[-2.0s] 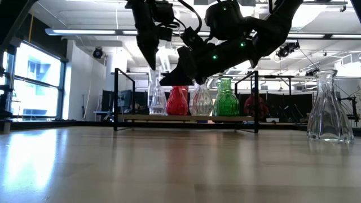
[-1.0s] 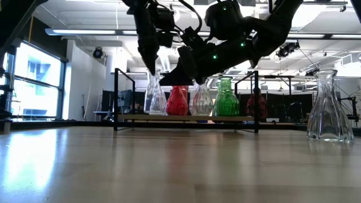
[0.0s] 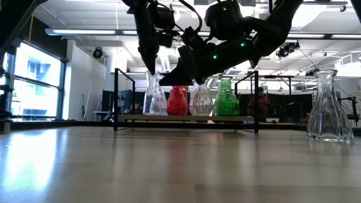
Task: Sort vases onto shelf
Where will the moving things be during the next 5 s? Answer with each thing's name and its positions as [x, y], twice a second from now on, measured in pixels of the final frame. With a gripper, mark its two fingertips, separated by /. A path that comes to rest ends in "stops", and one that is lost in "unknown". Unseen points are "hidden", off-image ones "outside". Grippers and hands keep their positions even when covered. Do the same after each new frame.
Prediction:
robot's left gripper: [153, 75]/[153, 75] [154, 62]/[153, 61] [149, 70]/[149, 70] [152, 83]/[152, 83] [156, 82]/[156, 82] [147, 82]/[147, 82] [146, 83]/[146, 83] [149, 83]/[149, 83] [156, 78]/[156, 78] [158, 83]/[158, 83] [157, 83]/[157, 83]

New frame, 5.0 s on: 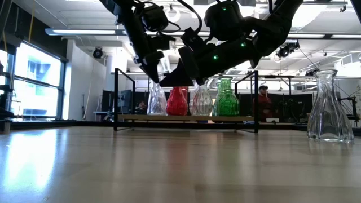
clear glass vase: [329, 107] [329, 107] [329, 107] [329, 107] [329, 107] [318, 108] [303, 109] [253, 95] [179, 73] [155, 71] [152, 82]
robot's left gripper: [157, 83]/[157, 83] [154, 83]/[154, 83] [162, 50]/[162, 50] [144, 11]/[144, 11] [130, 5]/[130, 5] [130, 6]/[130, 6] [130, 6]/[130, 6] [129, 8]/[129, 8] [129, 11]/[129, 11] [127, 19]/[127, 19] [114, 19]/[114, 19]
robot's right gripper: [160, 85]/[160, 85] [160, 85]/[160, 85] [161, 86]/[161, 86] [198, 54]/[198, 54] [303, 58]/[303, 58] [343, 95]/[351, 95] [301, 86]/[316, 86] [244, 72]/[249, 74] [181, 46]/[186, 50] [150, 45]/[156, 47] [150, 65]/[156, 66]

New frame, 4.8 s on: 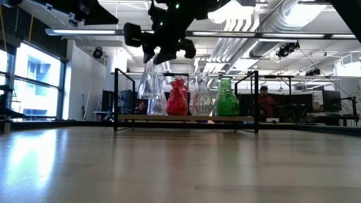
clear glass vase: [150, 78] [155, 89] [154, 91] [153, 94] stops
robot's left gripper: [119, 21]/[119, 21] [111, 16]/[111, 16] [111, 16]/[111, 16] [111, 16]/[111, 16] [111, 16]/[111, 16] [111, 16]/[111, 16] [111, 16]/[111, 16] [111, 18]/[111, 18] [112, 17]/[112, 17] [118, 12]/[118, 12] [118, 21]/[118, 21]
robot's right gripper: [146, 60]/[152, 61] [151, 73]/[156, 74] [150, 79]/[155, 80] [148, 81]/[155, 82] [146, 78]/[157, 79] [144, 73]/[157, 74] [142, 63]/[156, 65] [144, 44]/[154, 44] [136, 59]/[136, 59] [200, 45]/[200, 45] [254, 37]/[254, 37]

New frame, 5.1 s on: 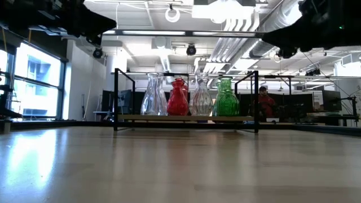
robot's left gripper: [116, 23]/[116, 23] [103, 37]/[103, 37] [90, 45]/[90, 45] [96, 51]/[96, 51] stops
robot's right gripper: [261, 37]/[261, 37] [281, 39]/[281, 39] [277, 53]/[277, 53] [274, 60]/[274, 60] [272, 70]/[272, 70] stops

